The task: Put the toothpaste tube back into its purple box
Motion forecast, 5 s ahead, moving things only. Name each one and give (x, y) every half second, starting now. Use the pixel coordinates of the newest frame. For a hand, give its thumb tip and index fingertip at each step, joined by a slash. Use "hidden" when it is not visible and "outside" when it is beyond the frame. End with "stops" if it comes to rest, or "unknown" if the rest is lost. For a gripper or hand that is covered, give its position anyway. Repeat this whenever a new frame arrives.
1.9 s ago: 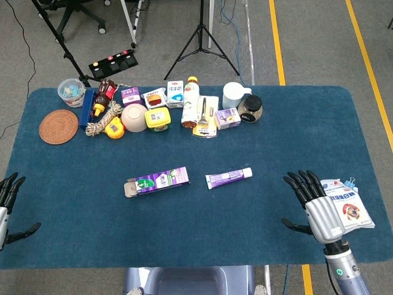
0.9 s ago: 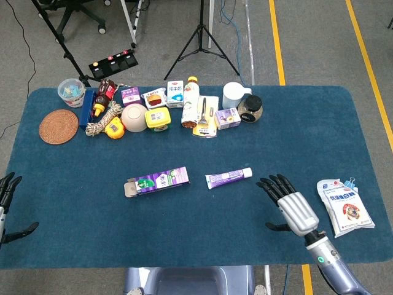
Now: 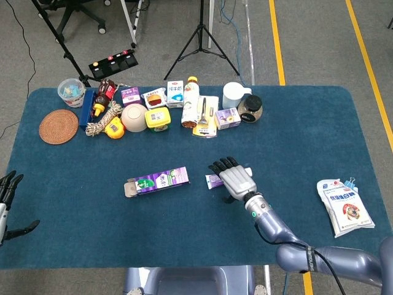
purple toothpaste tube: (229, 178) (229, 179) (231, 183) (238, 185) (246, 186) (246, 186) (257, 184) (268, 181) stops
right robot hand: (223, 199)/(209, 167) (221, 196)/(207, 167) (224, 199)/(211, 178) (237, 202)/(224, 184) (247, 206)/(231, 185) (241, 207)/(225, 187) (254, 205)/(243, 185) (268, 200)/(255, 182) (274, 178)/(262, 162) (271, 173)/(259, 157) (264, 175)/(252, 159)

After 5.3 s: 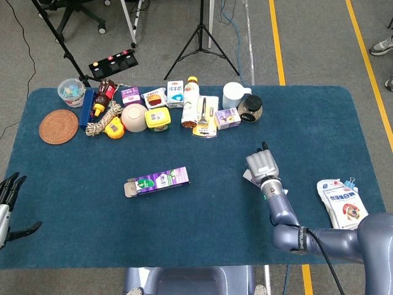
purple toothpaste tube: (266, 184) (264, 186) (263, 187) (263, 187) (263, 187) (263, 187) (263, 187) (263, 187) (262, 186) (264, 191) (267, 196)
left robot hand: (42, 222)/(26, 176) (42, 222)/(27, 176) (42, 222)/(26, 176) (41, 222)/(26, 176) (42, 224)/(27, 177) (42, 224)/(27, 178) (43, 224)/(28, 178) (43, 224)/(28, 178) (44, 224)/(30, 178) (52, 220)/(40, 175) (63, 212)/(55, 168)
right robot hand: (259, 176)/(248, 161) (256, 187)/(245, 165) (250, 195)/(234, 166) (255, 200)/(242, 169) (259, 202)/(251, 175) (263, 198)/(257, 176) (267, 197)/(263, 179) (268, 196)/(266, 182) (268, 195)/(265, 181) (270, 199)/(267, 185) (273, 205)/(272, 191)

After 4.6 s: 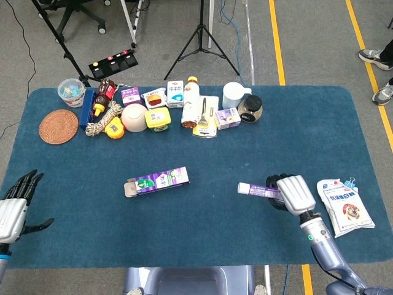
purple toothpaste tube: (264, 192) (268, 197) (272, 195) (271, 196) (269, 196) (268, 198) (267, 200) stops
long purple toothpaste box: (158, 181) (158, 181) (158, 181) (158, 181) (158, 181) (156, 175) (149, 169) (141, 167) (142, 167) (149, 175) (156, 177)
left robot hand: (53, 219)/(43, 174) (66, 211)/(58, 166) (102, 206)/(107, 163) (135, 200)/(152, 159) (159, 192)/(181, 156) (166, 181)/(185, 146) (149, 169)/(165, 133) (126, 161)/(138, 124) (119, 170)/(130, 135) (136, 184)/(154, 151) (148, 186)/(169, 158)
right robot hand: (270, 200)/(267, 186) (273, 206)/(273, 192) (276, 204)/(276, 190) (274, 204)/(275, 190) (274, 205)/(274, 191) (272, 206)/(272, 192) (271, 208)/(270, 194) stops

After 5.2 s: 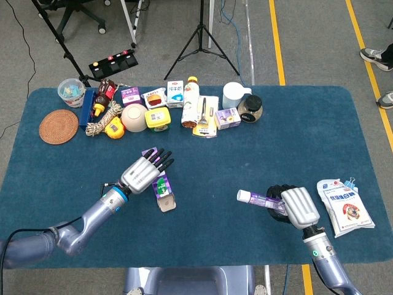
purple toothpaste tube: (265, 202) (266, 200) (267, 199) (265, 200) (260, 202) (245, 200) (228, 197) (227, 192) (227, 192) (225, 193) (224, 193)
long purple toothpaste box: (158, 178) (158, 178) (160, 178) (155, 177) (140, 173) (147, 171) (163, 175) (174, 178) (178, 179) stops
left robot hand: (153, 186)/(174, 160) (150, 180)/(176, 156) (151, 178)/(175, 158) (146, 178)/(162, 161) (128, 176)/(143, 156) (133, 177)/(148, 154) (149, 181)/(163, 157) (161, 186)/(174, 162) (165, 187)/(178, 163) stops
right robot hand: (268, 210)/(268, 195) (270, 209)/(270, 194) (271, 208)/(271, 193) (269, 208)/(269, 194) (266, 210)/(264, 195) (252, 208)/(247, 193) (235, 204)/(230, 189) (235, 200)/(230, 184) (235, 200)/(230, 184) (233, 200)/(228, 186) (233, 201)/(227, 186)

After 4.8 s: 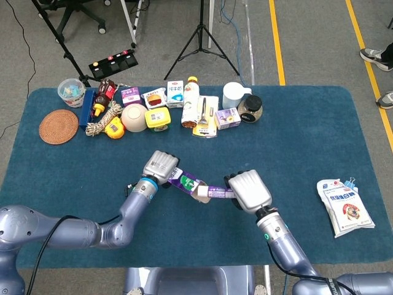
purple toothpaste tube: (224, 193) (224, 194) (228, 193) (231, 194) (232, 195) (227, 196) (222, 197) (216, 196) (206, 190) (204, 187) hidden
long purple toothpaste box: (180, 179) (182, 179) (184, 179) (185, 180) (187, 180) (190, 180) (193, 182) (197, 185) (198, 186) (200, 184) (201, 180)
left robot hand: (167, 187)/(179, 163) (169, 187)/(181, 163) (171, 188)/(183, 164) (172, 188)/(184, 164) (174, 189)/(185, 165) (177, 189)/(188, 165) (180, 192)/(191, 167) (186, 195)/(196, 169) (188, 197)/(200, 170) (190, 195)/(202, 170) (193, 192)/(204, 167)
right robot hand: (233, 200)/(227, 186) (233, 201)/(227, 186) (236, 201)/(229, 185) (237, 202)/(231, 186) (236, 203)/(232, 187) (231, 204)/(227, 189) (228, 205)/(223, 190) (223, 206)/(220, 190) (214, 205)/(215, 188) (214, 203)/(209, 184) (221, 201)/(212, 175)

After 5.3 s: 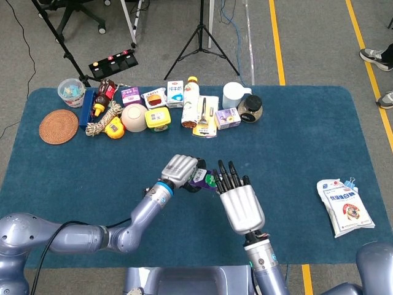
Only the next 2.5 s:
long purple toothpaste box: (202, 178) (177, 169) (176, 171) (179, 172) stops
left robot hand: (195, 191)/(204, 165) (165, 179)/(174, 154) (163, 182)/(174, 152) (147, 182)/(157, 143) (101, 190)/(101, 147) (54, 211)/(42, 167)
right robot hand: (225, 200)/(214, 170) (252, 194)/(235, 160) (267, 184)/(260, 151) (282, 191)/(280, 153) (288, 201)/(289, 162) (294, 207)/(294, 169)

